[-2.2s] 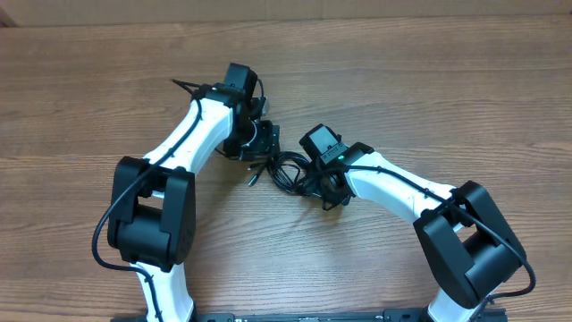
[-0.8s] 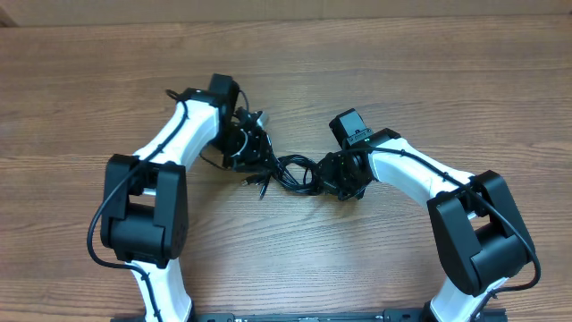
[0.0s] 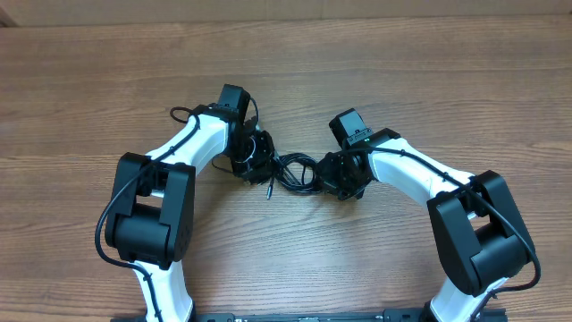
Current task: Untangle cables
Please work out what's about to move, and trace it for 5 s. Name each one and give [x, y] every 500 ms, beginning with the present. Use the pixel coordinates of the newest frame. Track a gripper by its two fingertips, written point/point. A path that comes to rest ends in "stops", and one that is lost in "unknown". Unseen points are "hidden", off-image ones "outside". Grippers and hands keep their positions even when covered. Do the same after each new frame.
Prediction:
tangled black cable bundle: [291, 174] [289, 172] [282, 182] [281, 182] [273, 178] [273, 178] [273, 178] [273, 178] [273, 178] [273, 180] [279, 179]
robot's left gripper: [277, 169]/[277, 169] [269, 157]/[269, 157] [247, 151]/[247, 151] [243, 152]/[243, 152] [240, 150]/[240, 150] stops
robot's right gripper: [324, 189]/[325, 190] [329, 191]/[335, 194] [335, 199]/[344, 202] [345, 197]/[363, 202] [336, 174]/[359, 180] [281, 189]/[300, 198] [262, 195]/[276, 205] [258, 195]/[270, 205] [261, 198]/[272, 208] [271, 209]/[271, 209] [307, 224]/[307, 224]

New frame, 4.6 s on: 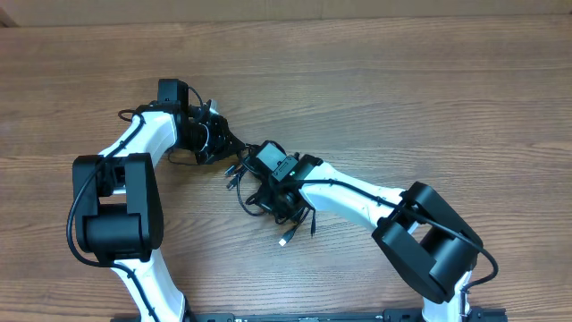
tangled black cable bundle: [273, 181] [281, 179] [285, 179] [288, 179] [291, 178] [296, 177] [308, 174] [310, 174] [309, 177] [292, 194] [288, 198]
robot's left gripper: [244, 148]/[245, 147] [243, 148]/[243, 148] [244, 149]/[253, 143] [245, 153]/[257, 145] [260, 157]/[269, 154] [260, 155]/[265, 153] [258, 154]/[266, 151] [244, 156]/[255, 152] [236, 154]/[250, 150] [235, 154]/[249, 150] [240, 154]/[249, 152]
robot's right gripper: [270, 210]/[270, 210] [315, 224]/[315, 224] [338, 208]/[343, 208] [313, 198]/[351, 198] [327, 202]/[347, 202] [357, 186]/[359, 185] [365, 176]/[365, 176] [306, 162]/[337, 159] [277, 179]/[297, 177] [242, 195]/[258, 193] [260, 182]/[276, 183]

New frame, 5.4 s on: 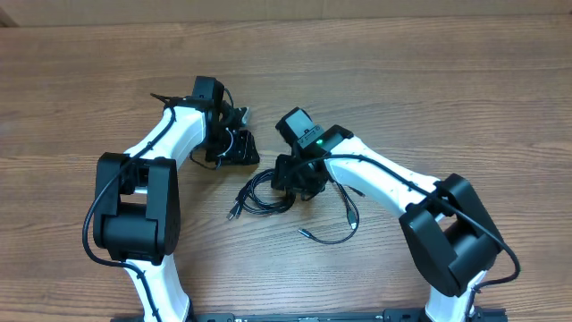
tangled black cable bundle: [288, 198] [287, 196] [285, 194] [284, 193] [283, 192] [284, 189] [294, 184] stops
robot's left gripper: [244, 162]/[259, 162] [245, 169]/[257, 171] [245, 174]/[259, 177] [249, 175]/[252, 176] [242, 174]/[253, 178] [248, 172]/[248, 172] [268, 165]/[268, 165] [271, 162]/[271, 162] [274, 165]/[274, 165] [271, 166]/[271, 166] [254, 163]/[261, 165]
robot's right gripper: [276, 187]/[294, 189] [287, 190]/[292, 192] [286, 189]/[290, 190] [284, 185]/[286, 186] [284, 185]/[286, 186] [284, 186]/[284, 186] [303, 171]/[306, 173] [297, 168]/[306, 172] [313, 154]/[323, 160] [312, 150]/[328, 160] [310, 157]/[324, 167]

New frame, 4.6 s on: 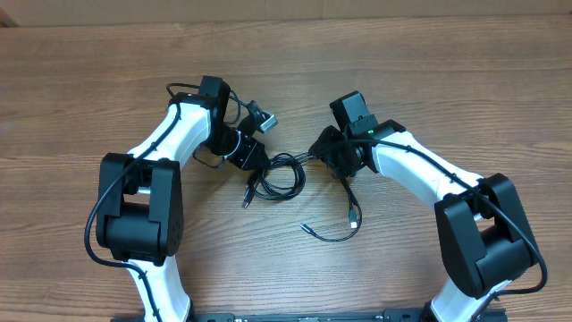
tangled black cable bundle: [299, 183] [295, 183] [293, 183] [292, 183] [292, 183] [291, 183] [302, 185] [311, 186] stops
robot's left gripper: [268, 165]/[269, 165] [253, 163]/[260, 166] [246, 168]/[254, 170] [245, 167]/[254, 168] [251, 171]/[265, 172] [247, 171]/[250, 171] [254, 169]/[254, 169] [283, 164]/[283, 164] [284, 165]/[284, 165] [269, 163]/[269, 163] [266, 170]/[280, 173]
robot's right gripper: [313, 152]/[328, 163] [309, 158]/[324, 167] [310, 159]/[324, 169] [314, 165]/[324, 172] [314, 167]/[323, 172] [315, 169]/[324, 174] [293, 166]/[301, 170] [287, 166]/[295, 171] [298, 169]/[306, 174] [307, 172]/[315, 177] [298, 168]/[306, 172]

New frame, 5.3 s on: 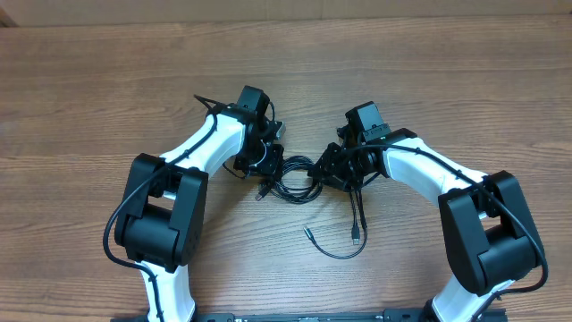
tangled black cable bundle: [314, 191] [325, 191] [324, 191] [322, 195] [319, 194] [316, 191] [312, 191] [307, 185] [315, 190] [320, 192] [321, 193]
robot's left gripper: [270, 174]/[280, 175] [295, 173]/[295, 173] [297, 172]/[297, 172] [293, 181]/[293, 181] [291, 180]/[291, 181] [287, 179]/[287, 179] [283, 178]/[283, 178] [277, 172]/[277, 172] [286, 180]/[286, 180] stops
robot's right gripper: [311, 175]/[320, 181] [308, 177]/[318, 183] [306, 174]/[315, 181] [302, 178]/[311, 184] [295, 177]/[305, 183] [292, 172]/[304, 180] [288, 170]/[296, 175] [283, 161]/[290, 165] [296, 167]/[296, 167] [303, 167]/[303, 167] [339, 149]/[340, 151]

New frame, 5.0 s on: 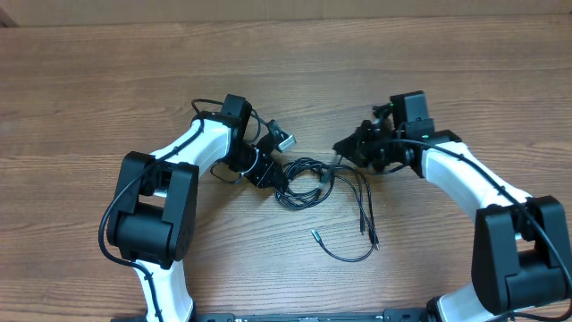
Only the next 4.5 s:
tangled black cable bundle: [321, 193] [320, 196] [321, 195] [320, 191] [322, 191] [324, 194] [321, 192] [320, 186] [321, 179] [321, 179]
robot's right gripper: [339, 149]/[340, 151] [342, 150]/[359, 165] [332, 162]/[336, 166] [312, 179]/[318, 184] [307, 174]/[313, 180] [303, 180]/[307, 183] [315, 181]/[322, 187] [332, 166]/[363, 189] stops

